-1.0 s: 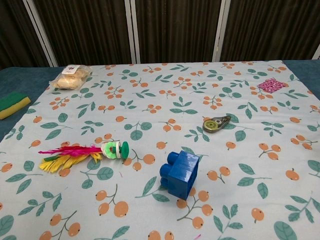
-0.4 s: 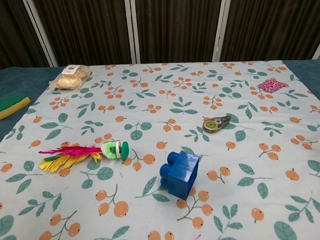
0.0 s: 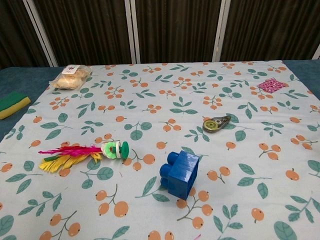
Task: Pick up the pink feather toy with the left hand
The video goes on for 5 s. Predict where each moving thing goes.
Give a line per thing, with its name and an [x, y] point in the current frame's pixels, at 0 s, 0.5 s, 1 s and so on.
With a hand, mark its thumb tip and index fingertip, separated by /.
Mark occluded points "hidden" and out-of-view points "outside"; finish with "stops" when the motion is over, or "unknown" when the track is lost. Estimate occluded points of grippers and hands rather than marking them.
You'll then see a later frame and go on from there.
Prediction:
pink and yellow feather shuttlecock: [84, 155] [84, 155] [84, 155] [84, 155] [84, 154] [82, 154] [82, 137] [62, 91] [65, 97] [73, 103] [81, 110]
left robot hand: outside outside [23, 157]/[27, 142] [36, 156]/[39, 145] [44, 154]/[45, 148] [44, 149]/[45, 145] [43, 118]/[44, 115] [46, 70]/[47, 67] [50, 73]/[51, 70] [57, 77]/[60, 74] [67, 86]/[70, 83]

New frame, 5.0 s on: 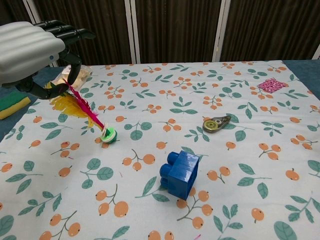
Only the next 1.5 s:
pink and yellow feather shuttlecock: [81, 110] [88, 113] [94, 113] [97, 113]
left robot hand: [67, 86]/[70, 83] [76, 86]/[87, 71] [80, 74]/[108, 22] outside

